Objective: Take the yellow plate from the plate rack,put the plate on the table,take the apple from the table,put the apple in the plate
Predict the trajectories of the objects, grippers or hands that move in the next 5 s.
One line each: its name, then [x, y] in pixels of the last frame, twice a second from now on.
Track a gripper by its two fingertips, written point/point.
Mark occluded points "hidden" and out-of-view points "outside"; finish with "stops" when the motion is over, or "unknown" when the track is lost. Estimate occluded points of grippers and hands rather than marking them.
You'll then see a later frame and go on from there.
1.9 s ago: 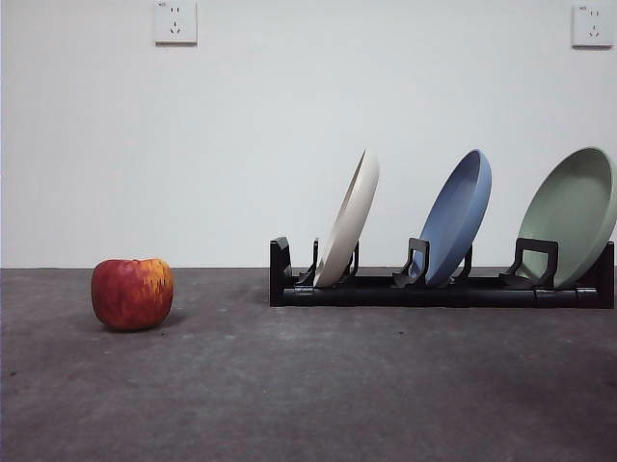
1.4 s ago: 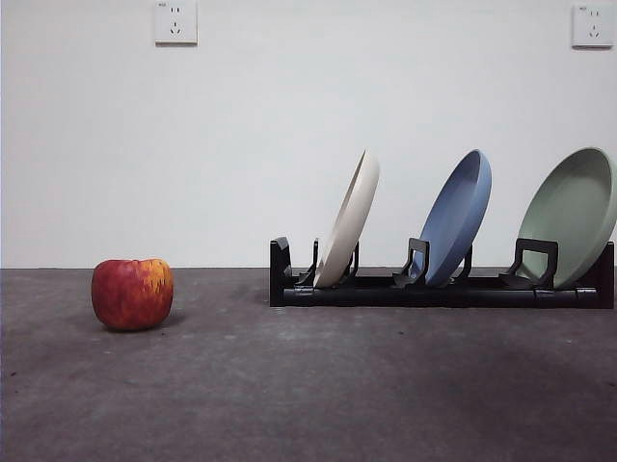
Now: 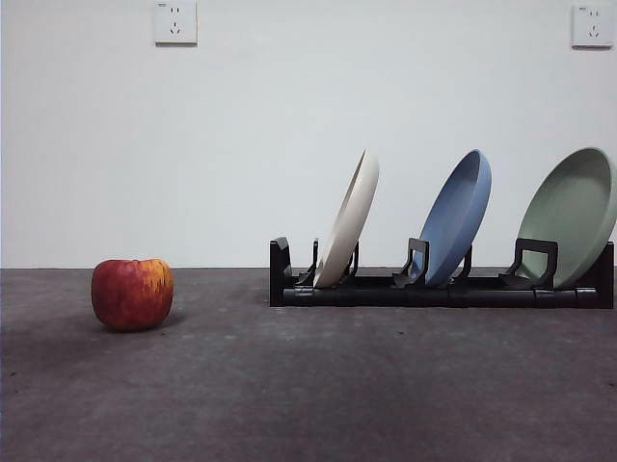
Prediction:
pale yellow plate: [347, 218] [347, 218] [347, 218] [347, 218] [347, 218] [347, 218] [347, 218] [347, 218] [325, 140] [304, 64] [341, 170]
left gripper: outside outside outside [197, 24]/[246, 0] [269, 79]/[319, 47] [324, 168]/[375, 147] [348, 199]/[376, 193] [361, 194]/[374, 192] [340, 97]/[351, 98] [319, 3]/[328, 8] [356, 146]/[359, 156]

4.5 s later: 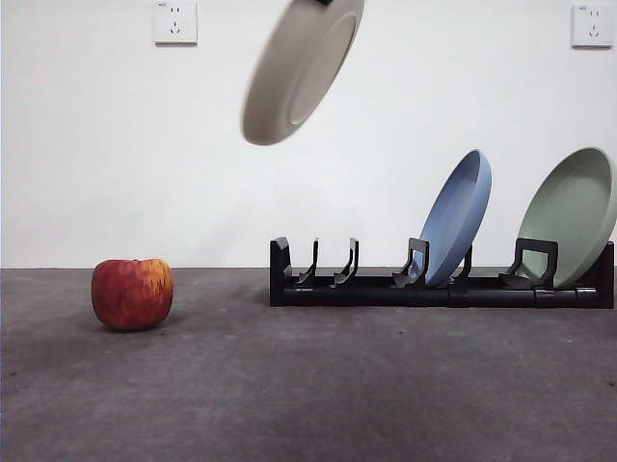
pale yellow plate: [304, 62] [340, 168] [323, 291] [312, 352] stops
red apple: [132, 295] [132, 295] [132, 295] [132, 295] [132, 295] [132, 295] [132, 295] [132, 295] [132, 295] [129, 293] [119, 294]
left gripper: [318, 0]/[328, 5] [355, 143]/[359, 153] [337, 303]/[340, 317] [324, 389]/[326, 413] [308, 248]/[329, 262] outside outside outside outside outside outside
right gripper: outside outside outside outside outside [506, 0]/[561, 15] [408, 0]/[471, 12] [242, 41]/[315, 75] [121, 150]/[204, 185] [79, 244]/[168, 257] [83, 273]/[174, 279]

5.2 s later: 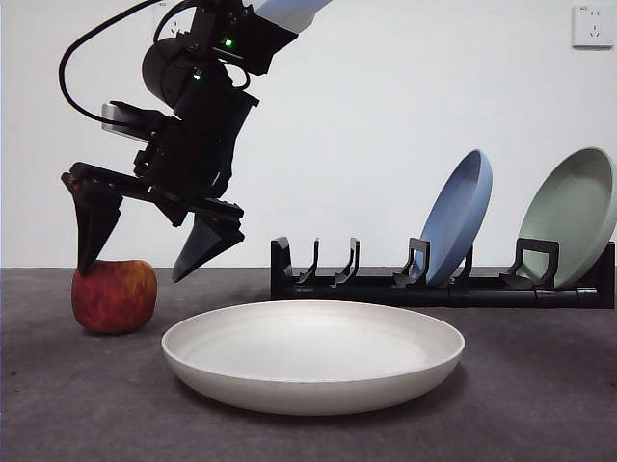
red apple: [114, 296] [114, 296] [115, 294] [130, 197] [189, 89] [238, 129] [278, 268] [310, 308] [319, 314] stops
right gripper: [82, 275]/[174, 282] [65, 281]/[162, 291] [76, 312]/[153, 316] [97, 220]/[166, 228] [163, 106]/[230, 129] [214, 153]/[282, 168] [249, 306]/[321, 299] [280, 348]/[351, 340] [276, 346]/[370, 336] [311, 223]/[412, 236] [423, 80]/[490, 131]

